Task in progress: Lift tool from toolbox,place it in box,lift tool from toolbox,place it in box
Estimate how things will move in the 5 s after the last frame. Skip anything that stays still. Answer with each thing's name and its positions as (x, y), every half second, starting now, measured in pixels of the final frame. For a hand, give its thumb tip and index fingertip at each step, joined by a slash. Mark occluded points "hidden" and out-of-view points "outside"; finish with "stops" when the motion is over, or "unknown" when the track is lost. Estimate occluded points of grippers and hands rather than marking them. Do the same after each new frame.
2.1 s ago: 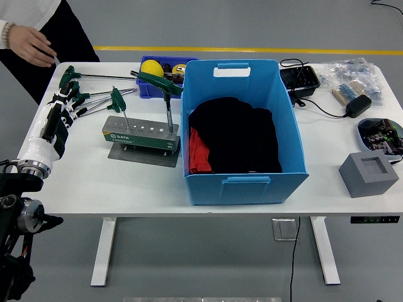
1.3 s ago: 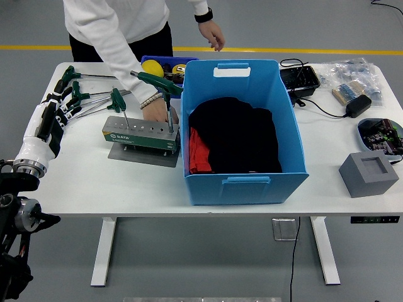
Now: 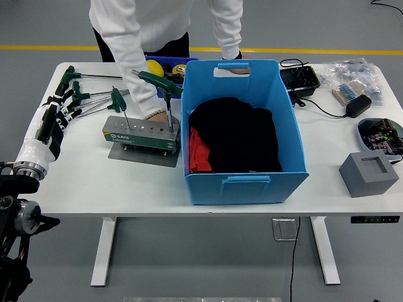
white and black robot hand: (60, 92)/(65, 83) (63, 90)/(69, 83) (139, 44)/(129, 27) (194, 102)/(196, 52) (178, 117)/(188, 74) (175, 116)/(179, 79) (173, 115)/(170, 82) (175, 115)/(166, 90) (176, 112)/(164, 90) (181, 109)/(164, 89) (185, 101)/(165, 85)

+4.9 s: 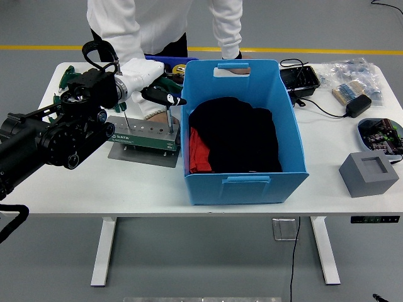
large green T-handle hex key: (163, 98) (165, 98) (166, 95) (166, 91) (170, 84) (173, 80) (178, 67) (193, 58) (220, 65) (236, 87) (227, 96)
white and black robot hand: (186, 102)/(165, 86) (181, 100)/(167, 84) (177, 95)/(168, 80) (175, 91)/(169, 73) (180, 80)/(173, 59) (188, 76)/(177, 52) (193, 62)/(182, 35) (207, 52)/(198, 21) (234, 59)/(225, 26) (254, 82)/(241, 54) (242, 86)/(228, 65)
human hand with bead bracelet on the left: (178, 123)/(171, 133) (178, 124)/(171, 134) (178, 124)/(171, 134) (178, 124)/(171, 134) (179, 124)/(172, 135) (177, 123)/(170, 134) (162, 105)/(154, 118) (136, 92)/(127, 105) (123, 112)/(115, 122) (113, 102)/(104, 116) (65, 48)/(54, 48)
human hand with black watch on the right: (230, 70)/(247, 73) (230, 70)/(247, 73) (230, 70)/(247, 73) (230, 70)/(247, 73) (230, 70)/(247, 73) (237, 64)/(255, 65) (240, 62)/(245, 68) (231, 65)/(227, 75) (232, 64)/(229, 75) (227, 64)/(227, 74) (213, 44)/(219, 48)

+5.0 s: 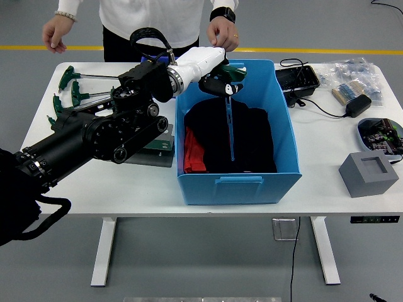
large green T-handle hex key: (227, 96) (223, 104) (189, 144) (184, 147) (191, 133) (234, 147) (241, 151) stops
white and black robot hand: (242, 86)/(228, 65) (234, 103)/(226, 81) (251, 98)/(244, 78) (263, 90)/(257, 66) (238, 72)/(230, 50) (227, 67)/(217, 47) (212, 70)/(201, 47) (189, 87)/(175, 61) (170, 106)/(156, 83) (160, 118)/(147, 95) (150, 127)/(139, 105)
human hand with bead bracelet on the left: (65, 48)/(54, 48) (94, 30)/(88, 35) (98, 33)/(92, 38) (92, 24)/(87, 28) (87, 19)/(82, 24) (97, 42)/(90, 50) (127, 77)/(119, 86) (141, 113)/(131, 116) (143, 122)/(132, 125) stops
human hand with black watch on the right: (213, 44)/(219, 48) (210, 53)/(216, 57) (214, 41)/(215, 47) (217, 123)/(225, 142) (218, 132)/(223, 138) (234, 107)/(241, 114) (239, 72)/(243, 78) (232, 55)/(240, 57) (225, 69)/(239, 73) stops

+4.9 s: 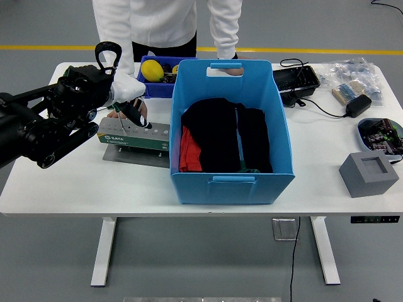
small green T-handle hex key: (117, 109) (117, 109) (117, 109) (117, 109) (116, 109) (115, 110) (115, 110) (118, 108) (123, 99) (126, 89) (133, 72)
white and black robot hand: (152, 127)/(140, 104) (145, 129)/(134, 106) (139, 131)/(129, 109) (134, 136)/(126, 113) (131, 138)/(124, 115) (129, 139)/(122, 116) (127, 138)/(122, 116) (127, 130)/(128, 107) (136, 113)/(131, 92) (141, 99)/(135, 76) (150, 78)/(141, 55)
human hand with bead bracelet on the left: (144, 123)/(132, 125) (144, 123)/(133, 125) (144, 123)/(133, 125) (144, 123)/(132, 125) (143, 123)/(131, 125) (140, 123)/(129, 126) (138, 123)/(128, 126) (140, 122)/(133, 125) (144, 119)/(134, 124) (113, 79)/(101, 87) (70, 32)/(58, 38)
human hand with black watch on the right: (224, 70)/(238, 74) (224, 70)/(238, 74) (224, 70)/(238, 74) (224, 70)/(238, 74) (224, 70)/(238, 74) (224, 70)/(238, 74) (224, 70)/(238, 74) (224, 70)/(238, 74) (224, 70)/(238, 74) (227, 67)/(241, 71) (228, 58)/(242, 61)

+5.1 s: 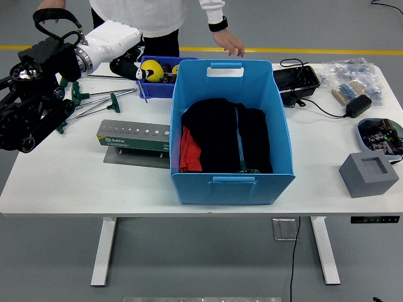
small green T-handle hex key: (136, 67) (194, 73) (229, 111) (218, 146) (200, 154) stops
white and black robot hand: (153, 72)/(142, 48) (215, 77)/(204, 50) (242, 120)/(238, 96) (232, 136)/(231, 104) (230, 135)/(229, 99) (231, 109)/(226, 75) (199, 91)/(188, 68) (156, 80)/(146, 67) (141, 91)/(135, 80) (138, 100)/(133, 89) (140, 103)/(135, 91)
human hand with black watch on the right: (227, 54)/(242, 57) (113, 30)/(122, 35) (26, 45)/(21, 52) outside outside outside outside outside outside outside outside

